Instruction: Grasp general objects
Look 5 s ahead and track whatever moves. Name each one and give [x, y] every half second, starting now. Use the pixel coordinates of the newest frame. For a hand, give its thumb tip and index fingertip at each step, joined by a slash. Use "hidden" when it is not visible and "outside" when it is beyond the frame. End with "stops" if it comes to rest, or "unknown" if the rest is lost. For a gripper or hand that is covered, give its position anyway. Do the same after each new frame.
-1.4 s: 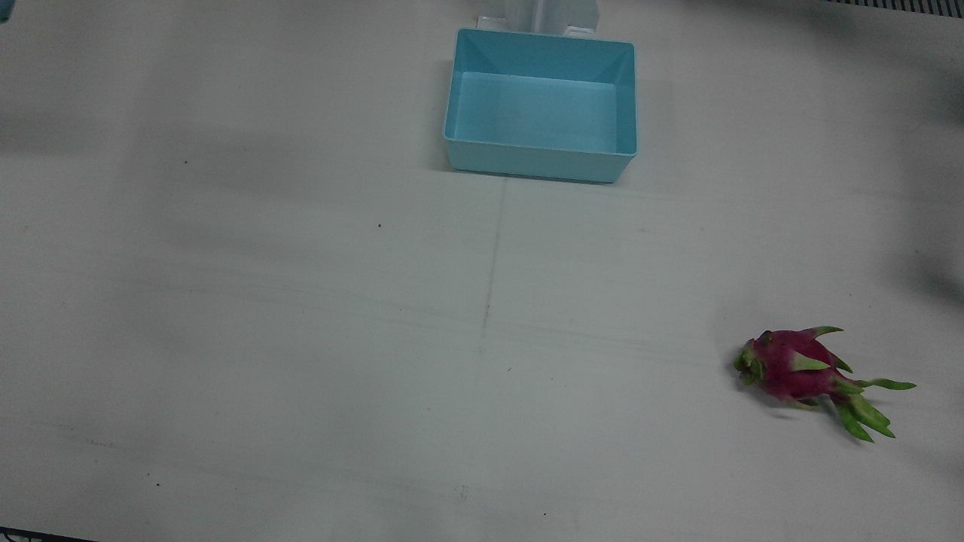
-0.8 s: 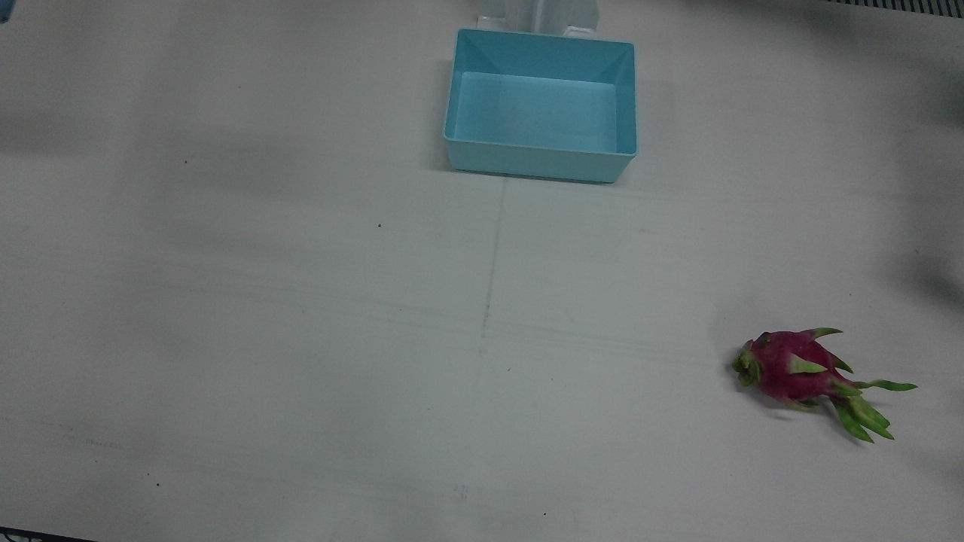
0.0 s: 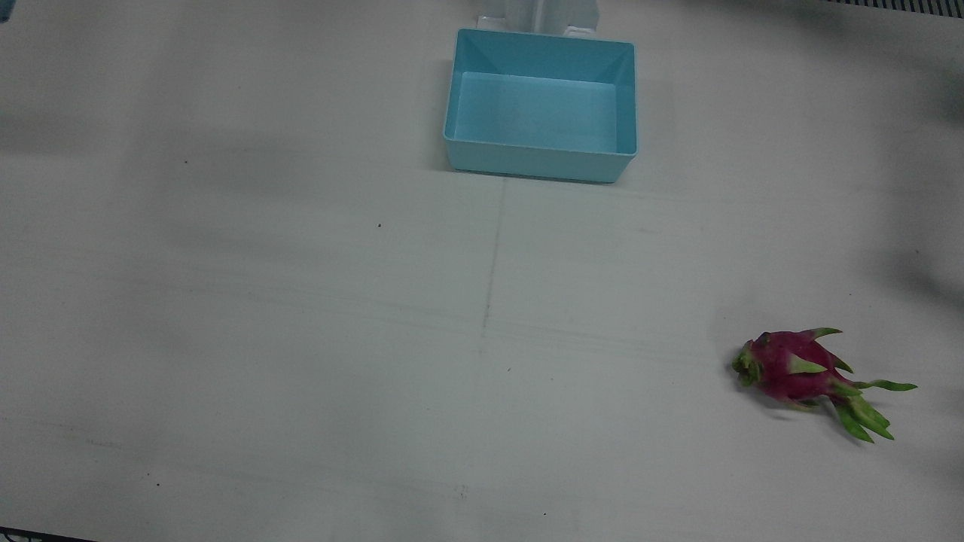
five-fingered robot hand: outside outside outside [937, 308]/[956, 427] [883, 301]/[904, 425] [826, 298]/[829, 418] [774, 296]/[756, 410] [769, 303]/[754, 411] [767, 321]/[753, 412] [767, 313]/[745, 403] [765, 307]/[759, 387]

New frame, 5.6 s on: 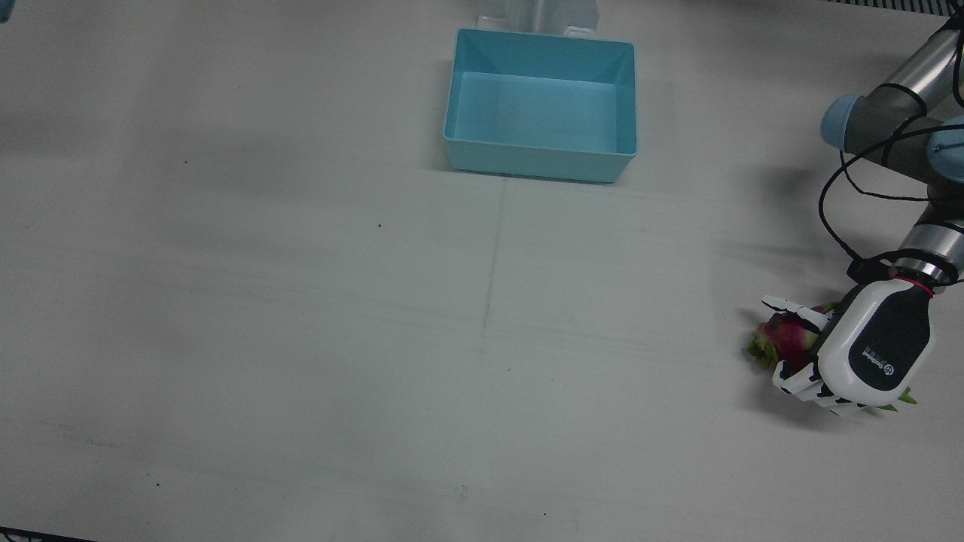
pink dragon fruit: [815, 351] [820, 351] [825, 352] [830, 352] [833, 348] [837, 344] [839, 339] [839, 332] [839, 327] [840, 327] [832, 326]
five-fingered robot hand: [764, 301]/[779, 366] [757, 290]/[765, 355] [750, 278]/[751, 344] [743, 267]/[737, 333] [757, 275]/[743, 363] [773, 283]/[750, 394] [787, 286]/[762, 408] [800, 283]/[780, 404] [812, 280]/[797, 400] [814, 279]/[800, 397] [806, 279]/[795, 389]

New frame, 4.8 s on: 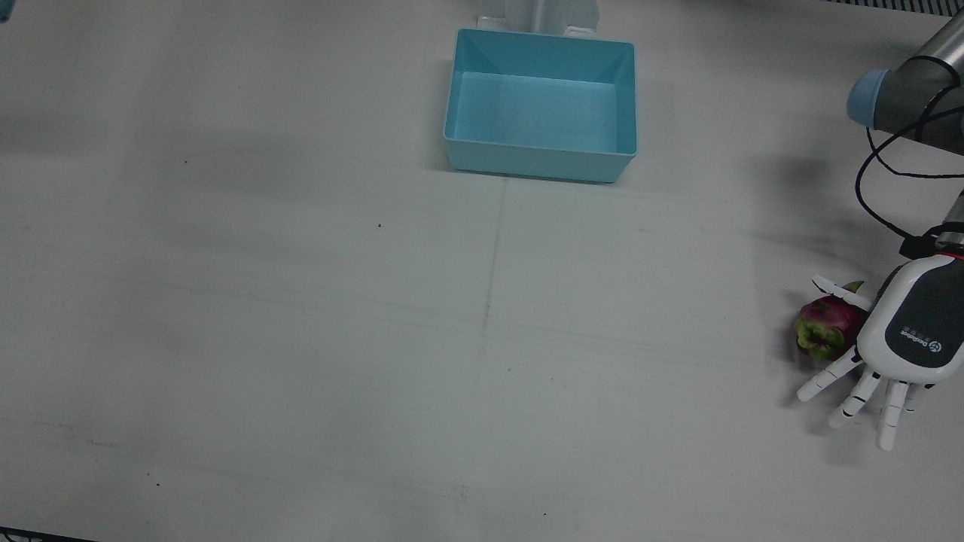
pink dragon fruit: [841, 327] [821, 325] [802, 323] [783, 321] [797, 330] [780, 317] [733, 283] [687, 250] [641, 215] [596, 177] [553, 140]
five-fingered robot hand: [815, 279]/[801, 396] [795, 280]/[787, 381] [774, 280]/[773, 365] [754, 281]/[758, 350] [774, 284]/[767, 362] [765, 268]/[746, 348] [728, 237]/[698, 308] [691, 206]/[650, 269] [652, 169]/[601, 232] [611, 128]/[551, 200] [573, 87]/[505, 167]

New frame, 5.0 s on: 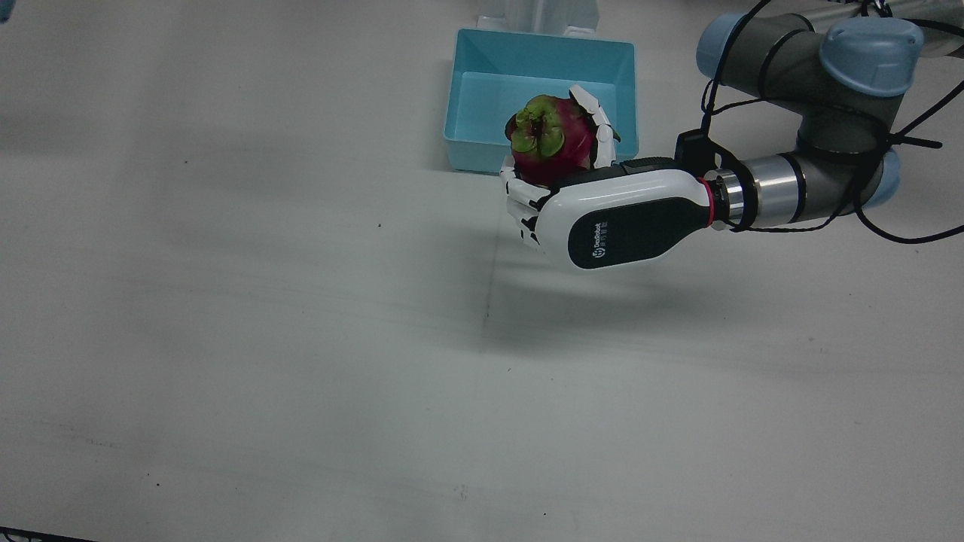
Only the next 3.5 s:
pink dragon fruit: [553, 142] [558, 113] [563, 85] [571, 62] [588, 65] [584, 84] [576, 102] [574, 105]
five-fingered robot hand: [572, 89]/[505, 169] [580, 63]/[514, 134] [587, 37]/[524, 100] [599, 15]/[533, 72] [633, 16]/[539, 77] [653, 26]/[533, 109] [705, 72]/[575, 190] [795, 155]/[685, 307]

